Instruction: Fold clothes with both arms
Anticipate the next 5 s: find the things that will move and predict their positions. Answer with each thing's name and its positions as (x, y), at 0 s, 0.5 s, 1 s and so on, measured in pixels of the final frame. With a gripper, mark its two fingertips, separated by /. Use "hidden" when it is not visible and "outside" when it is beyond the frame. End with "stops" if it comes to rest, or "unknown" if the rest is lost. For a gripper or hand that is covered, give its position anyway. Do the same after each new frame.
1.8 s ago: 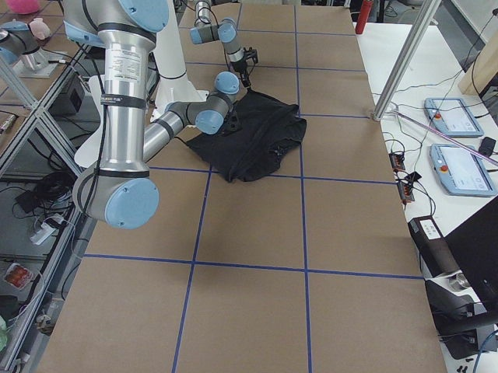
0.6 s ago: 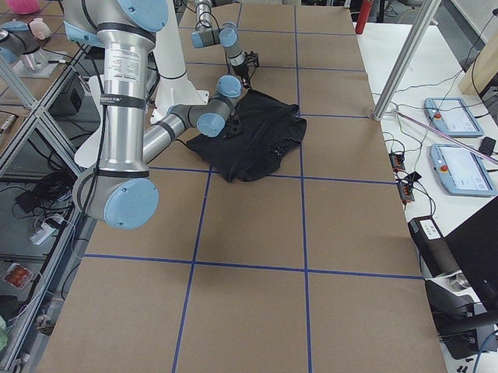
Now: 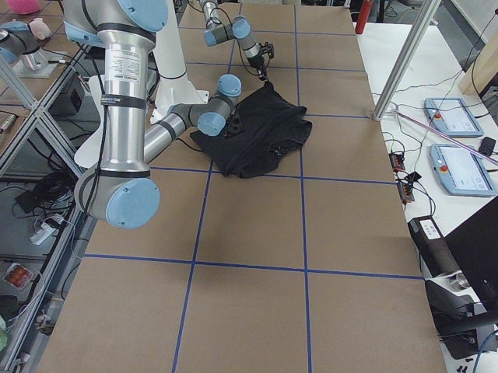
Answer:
black shirt: (256, 132) (271, 126) (285, 121) (289, 120) stops
robot's left gripper: (266, 85)/(266, 85) (300, 83)/(300, 83) (332, 87)/(332, 88) (343, 78)/(342, 83) (335, 75)/(333, 81) (317, 65)/(315, 70) (306, 60)/(305, 64) (305, 61)/(304, 65) stops
robot's right gripper: (228, 129)/(210, 137) (230, 128)/(213, 136) (235, 128)/(217, 136) (245, 124)/(228, 133) (252, 121)/(235, 131) (248, 116)/(233, 127) (246, 108)/(233, 120) (238, 111)/(234, 123) (237, 116)/(240, 125) (240, 119)/(243, 125) (241, 122)/(242, 124)

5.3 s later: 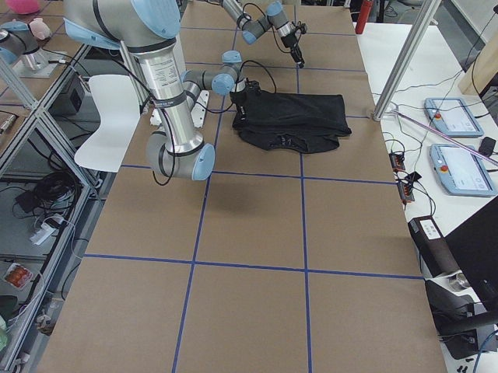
robot's right gripper: (243, 122)/(243, 123) (239, 126)/(239, 126) (234, 129)/(234, 130) (232, 123)/(232, 131) (244, 118)/(231, 128) (248, 126)/(232, 135) (245, 129)/(230, 137) (245, 131)/(230, 139) (247, 131)/(232, 139) (247, 134)/(234, 141) (244, 135)/(238, 138)

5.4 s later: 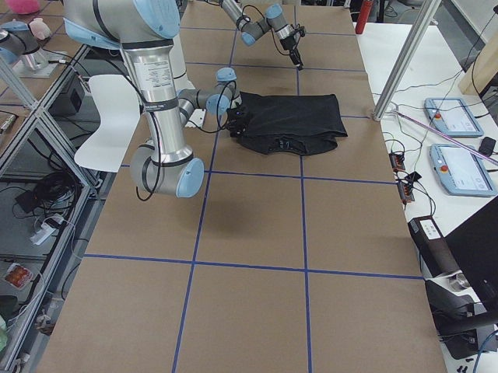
robot's left gripper: (301, 66)/(301, 70) (299, 67)/(299, 70) (269, 76)/(272, 75) (248, 88)/(252, 87) (244, 92)/(247, 92) (242, 93)/(245, 93) (242, 93)/(242, 93) (238, 84)/(238, 84) (235, 71)/(235, 71) (271, 64)/(271, 64) (298, 70)/(298, 70)
robot's right gripper: (242, 136)/(241, 136) (241, 131)/(240, 131) (240, 130)/(239, 131) (240, 130)/(239, 131) (240, 130)/(240, 130) (240, 129)/(240, 129) (241, 128)/(240, 129) (242, 123)/(242, 124) (239, 113)/(238, 113) (266, 107)/(265, 108) (294, 109)/(293, 110)

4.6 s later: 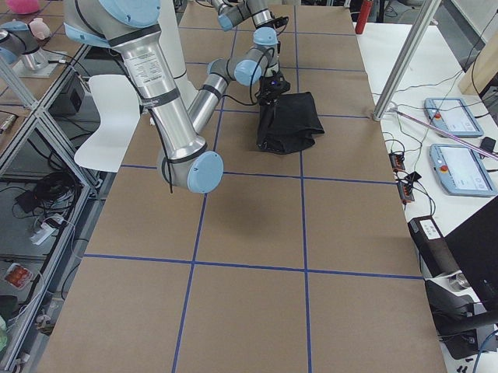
black shirt: (289, 120) (293, 119) (296, 118) (296, 119) (296, 119) (296, 119) (296, 119) (299, 119) stops
robot's left gripper: (276, 65)/(276, 65) (299, 70)/(299, 70) (312, 77)/(314, 77) (318, 72)/(326, 72) (317, 69)/(325, 68) (310, 56)/(315, 57) (307, 51)/(312, 52) (306, 51)/(310, 52) (304, 50)/(309, 51) (304, 50)/(308, 51) (301, 46)/(303, 48)
robot's right gripper: (271, 107)/(270, 107) (296, 110)/(295, 111) (316, 118)/(313, 120) (333, 110)/(320, 119) (322, 105)/(309, 115) (295, 103)/(285, 112) (287, 111)/(287, 112) (305, 112)/(305, 112) (326, 112)/(326, 112) (334, 105)/(334, 105) (323, 120)/(323, 120)

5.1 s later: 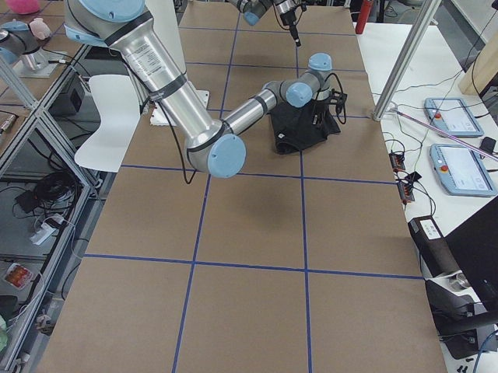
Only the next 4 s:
robot's left gripper: (299, 43)/(299, 47) (293, 31)/(289, 36) (295, 9)/(287, 15) outside/(288, 4) outside/(285, 2) outside/(280, 2) outside/(282, 2) stops
robot's right gripper: (319, 128)/(319, 128) (303, 172)/(303, 173) (290, 205)/(291, 220) (278, 216)/(282, 241) (271, 218)/(276, 244) (269, 216)/(273, 241) stops

